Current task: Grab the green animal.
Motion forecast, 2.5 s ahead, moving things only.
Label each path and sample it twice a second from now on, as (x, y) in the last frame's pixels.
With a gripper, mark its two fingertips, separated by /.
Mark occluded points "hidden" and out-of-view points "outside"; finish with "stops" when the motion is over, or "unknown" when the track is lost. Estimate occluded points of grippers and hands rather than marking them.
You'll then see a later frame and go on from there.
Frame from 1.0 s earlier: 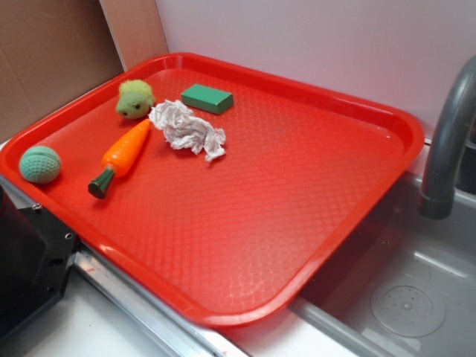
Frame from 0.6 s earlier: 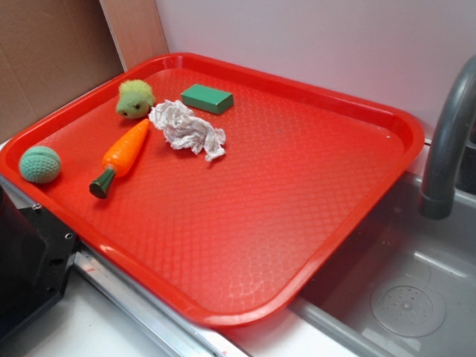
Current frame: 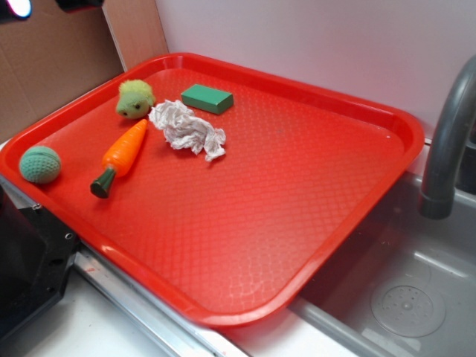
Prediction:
green plush animal: (135, 100) (135, 100) (135, 100) (137, 98) (135, 98) (131, 60)
robot's right gripper: (25, 21)/(83, 11) (81, 49)/(133, 37) (107, 91)/(154, 82) (133, 105)/(174, 99) (135, 106)/(164, 101) (126, 61)/(158, 55)

